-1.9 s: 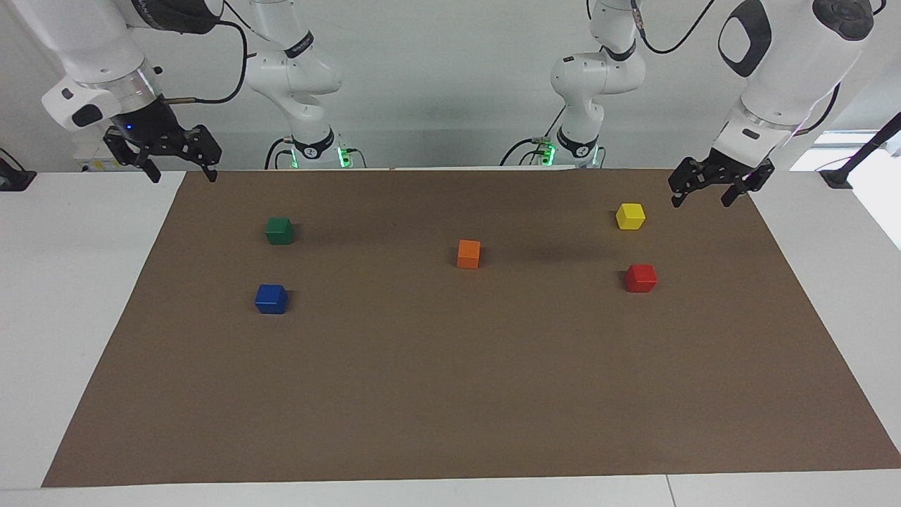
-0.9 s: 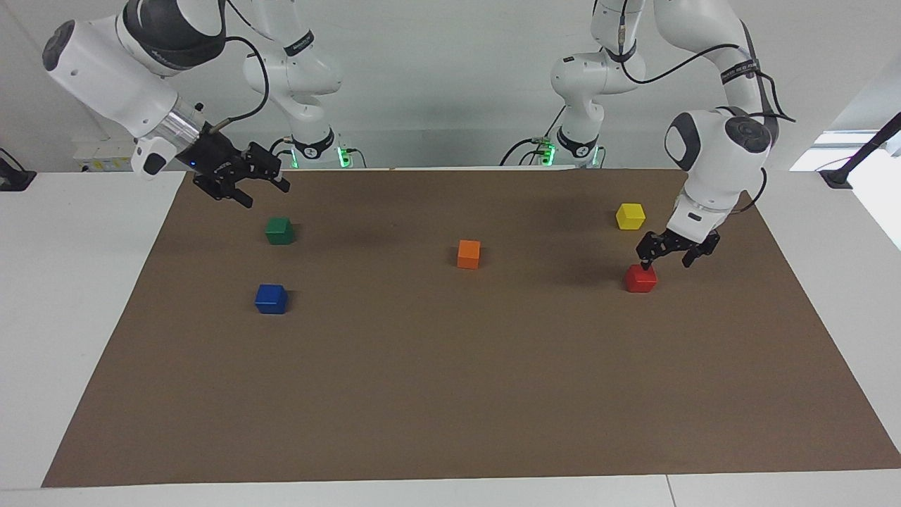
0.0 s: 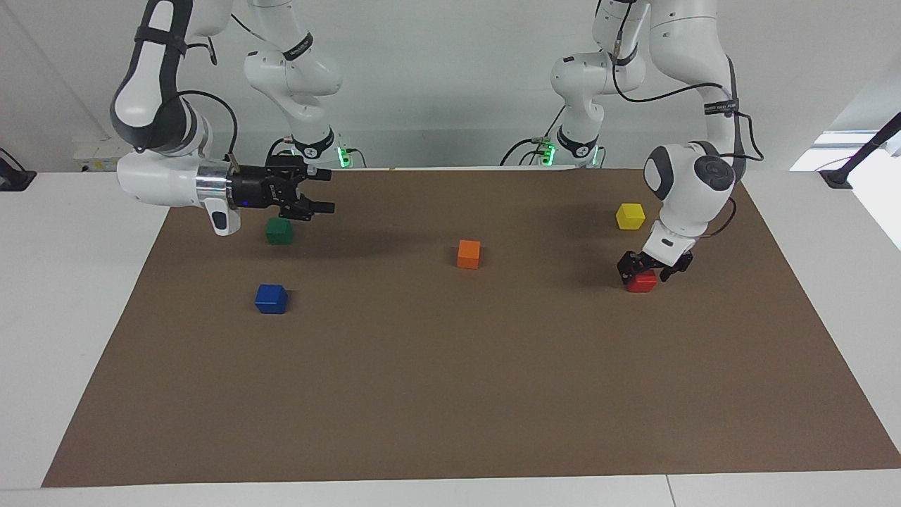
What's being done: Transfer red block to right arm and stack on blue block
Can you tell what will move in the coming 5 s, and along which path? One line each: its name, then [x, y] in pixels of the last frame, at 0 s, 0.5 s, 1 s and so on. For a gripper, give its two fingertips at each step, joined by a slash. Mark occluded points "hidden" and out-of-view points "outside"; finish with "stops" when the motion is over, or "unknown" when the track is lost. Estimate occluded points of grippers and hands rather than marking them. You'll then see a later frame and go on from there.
red block: [641, 277] [634, 269] [587, 224] [506, 155] [457, 148] [448, 161] [449, 160] [452, 162] [453, 161] [437, 150] [404, 138]
robot's left gripper: [627, 282]/[662, 279] [627, 282]/[647, 279] [577, 232]/[596, 221] [499, 163]/[508, 146] [461, 164]/[456, 143] [453, 179]/[444, 159] [456, 177]/[446, 157] [459, 178]/[445, 148] [514, 187]/[501, 153] [612, 208]/[611, 180] [646, 210]/[678, 195]
robot's right gripper: [336, 206]/[332, 176] [370, 182]/[345, 154] [408, 169]/[373, 151] [444, 165]/[408, 153] [456, 176]/[422, 163] [472, 167]/[438, 156] [469, 164]/[448, 157] [472, 169]/[452, 161] [475, 169]/[455, 160] [456, 154]/[437, 143] [417, 146]/[409, 129]

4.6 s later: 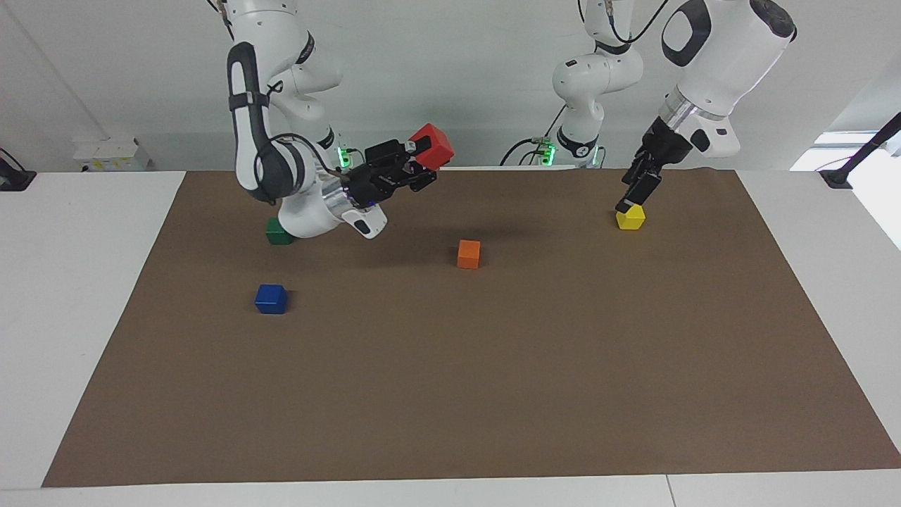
red block: [431, 146] [398, 137] [369, 146] [313, 187] [273, 229] [270, 271] [264, 287] stops
robot's left gripper: [622, 210]/[628, 184] [651, 210]/[685, 197] [669, 224]/[711, 212] [661, 212]/[703, 202] [659, 212]/[704, 206] stops
robot's right gripper: [447, 153]/[430, 140] [413, 149]/[409, 132] [369, 160]/[384, 146] [297, 195]/[321, 191] [258, 236]/[285, 236] [260, 279]/[287, 279] [252, 295]/[277, 296] [252, 299]/[277, 300] [247, 298]/[275, 300] [233, 290]/[275, 294] [201, 239]/[251, 239]

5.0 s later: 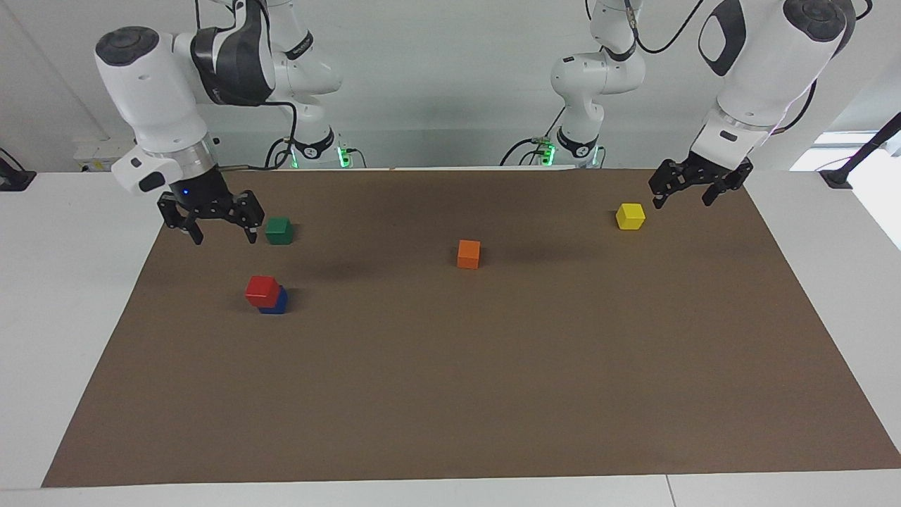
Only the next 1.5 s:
robot's right gripper: [202, 240]/[251, 240] [184, 185]/[236, 180] [166, 186]/[219, 182] [168, 184]/[220, 180]

